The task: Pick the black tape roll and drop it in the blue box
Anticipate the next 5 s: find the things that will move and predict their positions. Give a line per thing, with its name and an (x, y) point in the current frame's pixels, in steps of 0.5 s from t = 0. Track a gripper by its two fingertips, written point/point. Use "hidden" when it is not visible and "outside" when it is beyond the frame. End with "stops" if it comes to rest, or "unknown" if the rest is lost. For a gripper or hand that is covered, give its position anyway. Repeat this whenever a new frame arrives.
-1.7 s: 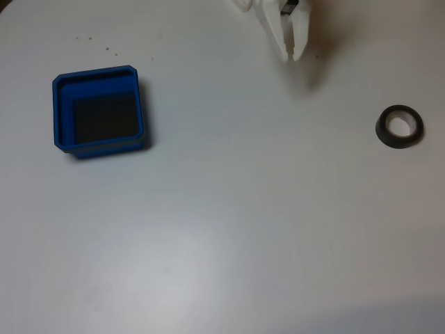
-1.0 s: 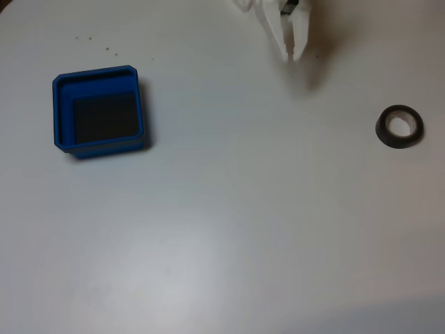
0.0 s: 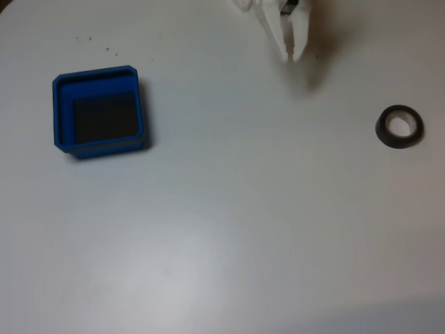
white gripper: (285, 61)/(296, 60) (315, 54)/(325, 52) (337, 52)/(345, 48) (344, 54)/(352, 50) (350, 57)/(358, 52) (357, 76)/(365, 70) (370, 80)/(378, 75) (382, 89)/(391, 82) (385, 103)/(395, 94) (378, 112)/(390, 103) (379, 118)/(392, 110)

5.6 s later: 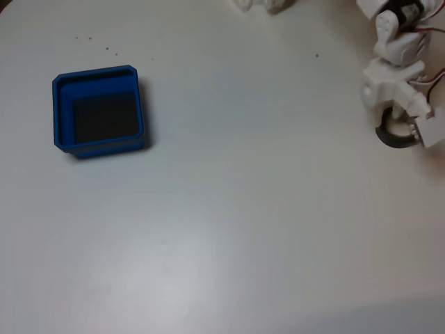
black tape roll: (400, 127) (400, 127) (400, 127) (400, 127) (400, 126) (399, 125) (399, 125) (401, 128) (391, 128) (368, 127) (292, 136)
white gripper: (379, 125)/(395, 118) (374, 132)/(392, 125) (374, 132)/(392, 125) (376, 131)/(394, 124) (376, 132)/(395, 124) (374, 138)/(392, 129) (378, 143)/(395, 132) (380, 144)/(393, 135) (368, 141)/(381, 132) (345, 138)/(358, 130) (272, 136)/(282, 133)

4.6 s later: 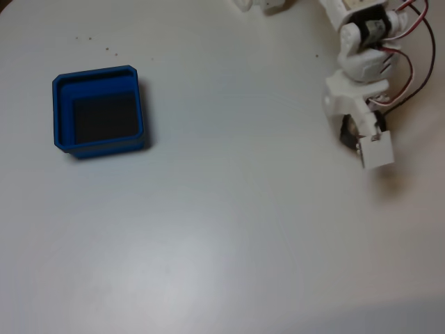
black tape roll: (363, 127) (275, 138) (159, 118) (108, 106) (92, 106) (96, 111) (103, 118) (106, 121) stops
white gripper: (340, 137)/(353, 130) (254, 136)/(264, 134) (138, 113)/(149, 115) (91, 98)/(101, 100) (78, 96)/(86, 99) (81, 102)/(89, 106) (89, 108)/(96, 113) (91, 109)/(99, 115) (91, 109)/(102, 119) (81, 102)/(92, 108) (100, 106)/(111, 111)

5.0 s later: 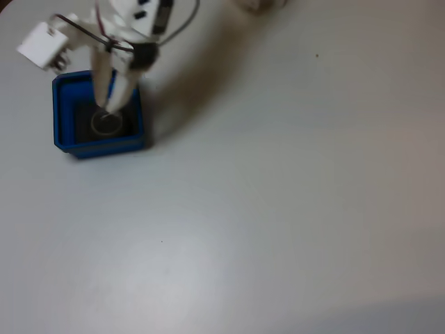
white gripper: (100, 106)/(111, 111) (245, 141)/(257, 141) (323, 153)/(336, 151) (307, 154)/(321, 153) (300, 138)/(314, 137) (287, 94)/(299, 93) (278, 61)/(290, 59) (273, 50)/(285, 48) (270, 49)/(282, 48) (273, 42)/(284, 40) (267, 65)/(278, 64)

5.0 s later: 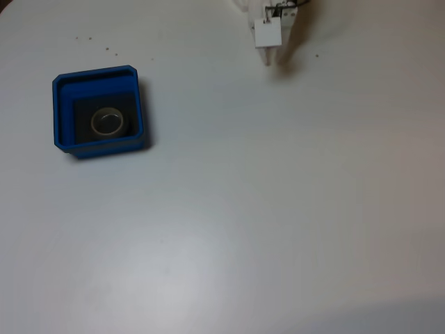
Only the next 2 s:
white gripper: (267, 65)/(278, 64) (271, 74)/(281, 73) (276, 77)/(285, 76) (279, 66)/(290, 66) (280, 64)/(291, 63)

